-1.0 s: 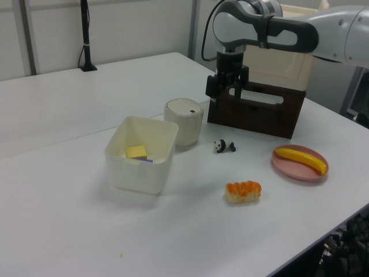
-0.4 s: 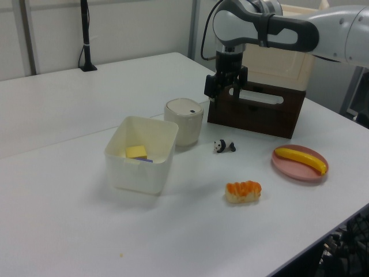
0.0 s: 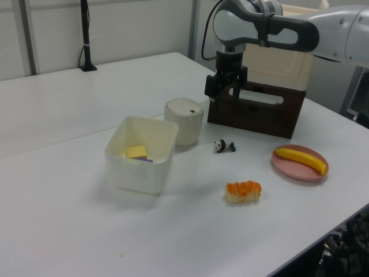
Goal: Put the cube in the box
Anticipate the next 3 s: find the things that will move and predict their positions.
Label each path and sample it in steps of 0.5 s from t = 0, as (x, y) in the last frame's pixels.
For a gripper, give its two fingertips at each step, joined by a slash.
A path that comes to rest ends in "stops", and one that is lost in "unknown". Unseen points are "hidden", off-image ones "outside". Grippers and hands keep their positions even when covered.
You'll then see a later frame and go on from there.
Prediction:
robot gripper: (214, 107)/(236, 100) (213, 108)/(234, 100) (214, 111)/(235, 102) (215, 114)/(235, 104) (216, 123)/(234, 114) (215, 136)/(228, 129) (175, 126)/(188, 120)

